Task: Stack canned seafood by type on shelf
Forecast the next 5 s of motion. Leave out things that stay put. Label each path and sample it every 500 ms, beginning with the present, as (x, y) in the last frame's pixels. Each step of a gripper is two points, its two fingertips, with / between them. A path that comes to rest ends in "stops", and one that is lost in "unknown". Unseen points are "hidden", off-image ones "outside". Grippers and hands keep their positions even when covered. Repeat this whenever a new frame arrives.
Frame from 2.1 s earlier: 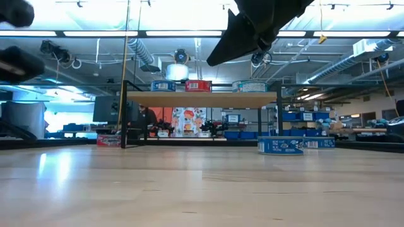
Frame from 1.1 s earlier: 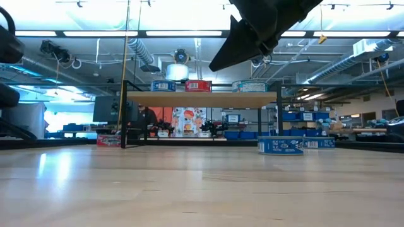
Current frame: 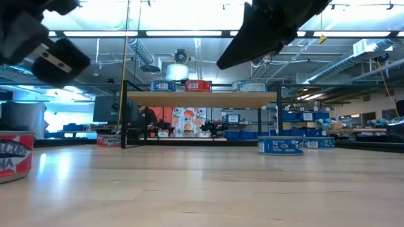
red tuna can: (6, 157) (5, 158) (5, 158) (13, 160) (21, 160) (33, 159) (45, 157) (96, 157) (132, 155) (135, 155) (136, 155)
robot's left gripper: outside (27, 144)/(27, 144) (64, 118)/(64, 118) (12, 129)/(11, 129) (60, 135)/(60, 135) (130, 127)/(130, 127) (98, 101)/(98, 101) (120, 143)/(120, 143) (182, 133)/(182, 133) (176, 79)/(176, 79) (143, 104)/(143, 104)
robot's right gripper: (219, 68)/(220, 69) (223, 69)/(223, 69) (223, 69)/(224, 70) (225, 70)/(225, 70) (225, 71)/(225, 71) (240, 85)/(240, 85) (243, 87)/(243, 87) (243, 86)/(243, 86) (246, 85)/(246, 85) (227, 62)/(227, 63) (162, 68)/(162, 69)

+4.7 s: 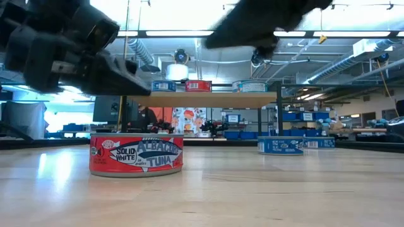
red tuna can: (136, 155) (136, 155) (136, 155) (136, 153) (136, 152) (137, 143) (142, 121) (151, 124) (160, 127) (163, 127) (165, 127)
robot's left gripper: (151, 92)/(151, 92) (144, 108)/(144, 109) (144, 110)/(144, 110) (143, 130)/(143, 130) (150, 159)/(150, 159) (151, 161)/(151, 161) (150, 162)/(150, 162) (149, 164)/(149, 164) (146, 168)/(146, 168) (148, 166)/(148, 166) (149, 165)/(149, 165)
robot's right gripper: (204, 50)/(205, 51) (141, 76)/(141, 77) (135, 115)/(136, 115) (139, 134)/(140, 134) (142, 157)/(143, 157) (142, 143)/(142, 143) (143, 92)/(144, 92) (149, 99)/(150, 99) (165, 95)/(166, 95) (171, 94)/(179, 96) (163, 75)/(185, 82)

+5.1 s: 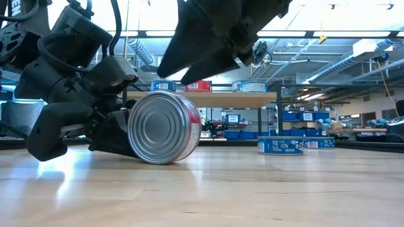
red tuna can: (165, 127) (164, 127) (164, 127) (176, 121) (187, 86) (193, 56) (202, 67) (203, 80) (200, 84) stops
robot's left gripper: (149, 164)/(149, 164) (152, 161)/(152, 161) (153, 160)/(153, 160) (153, 155)/(153, 155) (135, 114)/(135, 114) (130, 102)/(130, 102) (128, 109)/(128, 109) (128, 109)/(128, 109) (128, 110)/(127, 110) (127, 111)/(127, 111) (125, 117)/(125, 117)
robot's right gripper: (162, 77)/(184, 84) (162, 101)/(184, 104) (166, 108)/(179, 110) (174, 109)/(184, 109) (196, 71)/(202, 70) (193, 33)/(196, 24) (204, 68)/(205, 59) (200, 79)/(203, 70) (197, 87)/(205, 77) (195, 88)/(204, 80) (189, 71)/(197, 66)

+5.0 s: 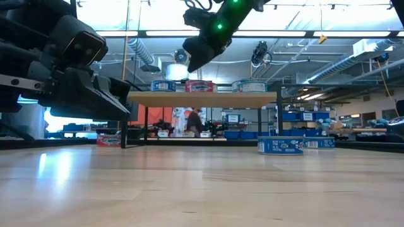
blue tuna can: (280, 146) (280, 146) (280, 146) (280, 146) (280, 146) (280, 146) (280, 146) (273, 146) (268, 147) (251, 147) (236, 148)
robot's left gripper: (125, 117)/(125, 117) (126, 117)/(125, 117) (126, 119)/(125, 119) (124, 122)/(124, 122) (124, 122)/(124, 122) (125, 122)/(124, 122) (126, 121)/(125, 121) (128, 122)/(128, 122) (129, 121)/(128, 121) (129, 121)/(128, 121) (158, 99)/(156, 99)
robot's right gripper: (189, 71)/(197, 66) (195, 80)/(195, 80) (194, 79)/(195, 79) (222, 44)/(223, 44) (305, 30)/(305, 30) (366, 91)/(366, 91) (287, 126)/(287, 126) (262, 138)/(262, 138) (269, 123)/(269, 123) (283, 144)/(283, 144) (250, 126)/(250, 126)

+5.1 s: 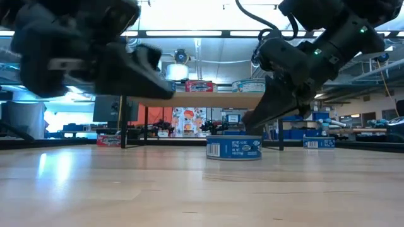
blue tuna can: (234, 148) (234, 148) (234, 148) (236, 148) (240, 148) (231, 146) (214, 138) (177, 117) (167, 103) (161, 122) (155, 128)
robot's left gripper: (170, 96)/(168, 96) (203, 96)/(197, 103) (208, 122)/(203, 130) (214, 119)/(207, 126) (216, 135)/(208, 144) (224, 140)/(222, 142) (198, 134)/(197, 134) (174, 73)/(174, 73) (160, 60)/(160, 60) (163, 34)/(163, 34) (151, 42)/(151, 42)
robot's right gripper: (249, 125)/(250, 125) (258, 120)/(258, 120) (254, 109)/(254, 109) (252, 107)/(252, 107) (250, 104)/(250, 104) (250, 99)/(250, 100) (238, 65)/(238, 66) (240, 41)/(240, 43) (238, 36)/(238, 37) (240, 40)/(240, 44) (233, 40)/(236, 52)

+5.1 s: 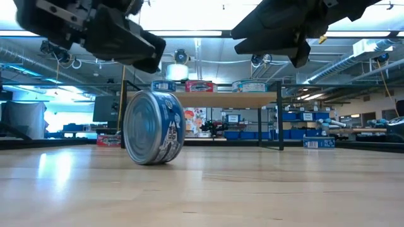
blue tuna can: (154, 128) (159, 127) (164, 127) (163, 127) (160, 127) (157, 127) (153, 108) (158, 62) (156, 75) (155, 82) (153, 85)
robot's left gripper: (149, 49)/(149, 49) (153, 39)/(149, 38) (153, 49)/(140, 46) (164, 62)/(134, 56) (174, 84)/(143, 85) (172, 103)/(140, 107) (158, 99)/(141, 103) (162, 49)/(159, 58) (160, 64)/(160, 73) (159, 77)/(159, 88) (161, 81)/(161, 92)

